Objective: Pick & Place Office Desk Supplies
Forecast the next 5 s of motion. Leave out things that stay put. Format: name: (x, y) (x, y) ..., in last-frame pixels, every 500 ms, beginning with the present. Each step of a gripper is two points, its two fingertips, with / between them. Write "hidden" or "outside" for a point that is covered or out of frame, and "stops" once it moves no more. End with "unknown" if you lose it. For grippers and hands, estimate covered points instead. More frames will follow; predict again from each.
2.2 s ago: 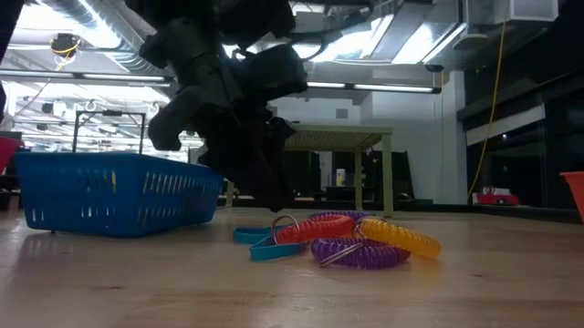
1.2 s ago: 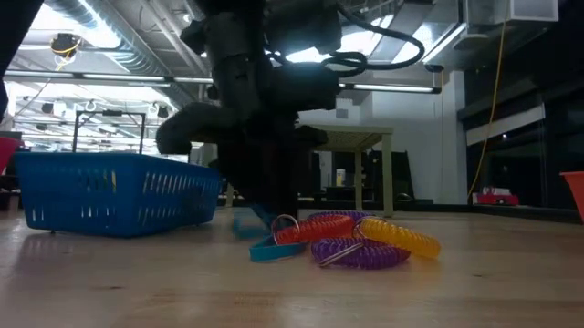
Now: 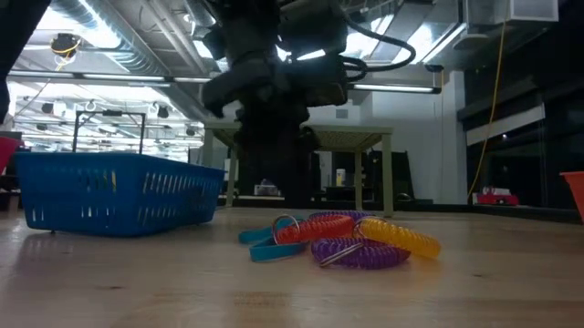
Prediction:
blue silicone wristband: (271, 231) (271, 231) (271, 231) (271, 232) (280, 225) (336, 179) (436, 100) (510, 97) (563, 104) (568, 102) hidden
purple coil keychain: (342, 220) (342, 220) (343, 220) (344, 220) (350, 217) (375, 205) (372, 217) stops
left gripper: (294, 208)/(307, 206) (289, 212)/(295, 210) (302, 214)/(313, 212) (290, 230)/(302, 227) (300, 220)/(307, 218) (357, 162)/(364, 158) (456, 69)/(462, 58) (529, 66)/(534, 57) (580, 74)/(582, 67) (582, 76)/(582, 70) (582, 94)/(582, 87)

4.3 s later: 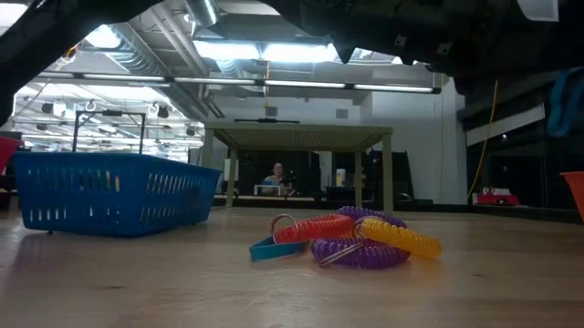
blue plastic basket: (117, 193) (117, 193) (117, 193) (117, 193) (117, 193) (117, 193) (117, 193) (117, 193) (117, 193) (117, 193) (128, 187)
left gripper: (582, 69)/(582, 64) (582, 87)/(582, 80) (582, 105)/(582, 97) (582, 123)/(582, 114) (582, 151)/(582, 138) (582, 153)/(582, 137) (489, 132)/(492, 121) (393, 110)/(400, 105) (307, 101)/(313, 96) (223, 96)/(228, 89) (219, 191)/(229, 180)

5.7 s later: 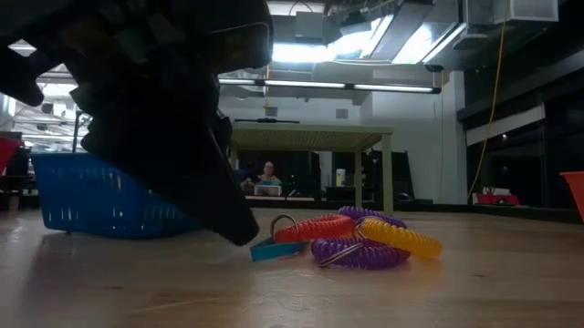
blue silicone wristband: (279, 247) (279, 247) (279, 247) (280, 248) (279, 252) hidden hidden (452, 51) hidden hidden hidden
red coil keychain: (314, 229) (314, 229) (314, 229) (314, 229) (314, 231) (250, 231) (171, 231) stops
left gripper: (240, 245)/(256, 232) (257, 201)/(283, 189) (251, 251)/(277, 233) (253, 264)/(277, 248) (263, 267)/(277, 258) (275, 153)/(286, 147) (287, 11)/(297, 6) (500, 15)/(508, 5) outside outside outside

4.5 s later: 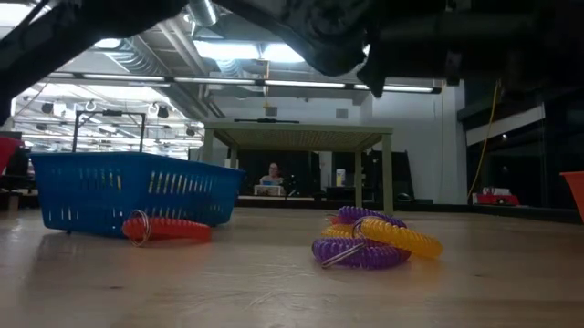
left gripper: outside outside outside outside outside outside outside outside outside (130, 46)/(114, 28) (124, 78)/(107, 63)

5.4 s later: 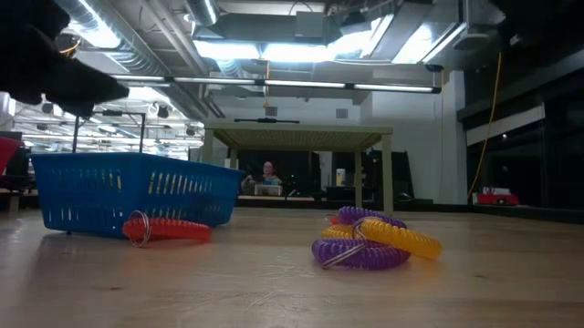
red coil keychain: (354, 222) (354, 222) (354, 222) (354, 222) (354, 222) (353, 222) (343, 213) (300, 165) (232, 111) (63, 34) hidden
left gripper: (129, 93)/(119, 84) (125, 115)/(115, 105) (133, 111)/(123, 103) (145, 118)/(135, 110) (144, 121)/(137, 115) stops
right gripper: outside outside (390, 85)/(401, 56) (339, 181)/(342, 169) (352, 212)/(346, 206) (358, 216)/(347, 209) (347, 208)/(340, 205) (296, 157)/(291, 152) (222, 99)/(220, 94) (55, 17)/(58, 16) outside

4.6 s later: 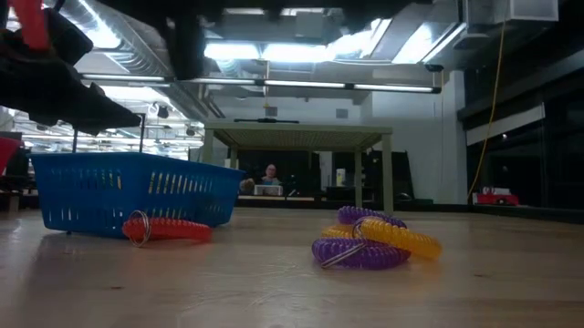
red coil keychain: (167, 230) (167, 230) (167, 230) (167, 230) (167, 230) (167, 230) (167, 230) (167, 230) (159, 230) (131, 231) (120, 231)
blue plastic basket: (137, 194) (137, 194) (137, 194) (137, 194) (137, 194) (137, 194) (137, 194) (137, 194) (128, 194) (97, 193) (84, 192)
left gripper: (141, 122)/(135, 116) (141, 122)/(135, 116) (141, 122)/(135, 116) (141, 122)/(135, 116) (144, 99)/(135, 88) (161, 81)/(150, 66) (230, 108)/(226, 95) (300, 134)/(303, 125) (301, 203)/(315, 198) (217, 224)/(242, 223) (195, 194)/(221, 198)

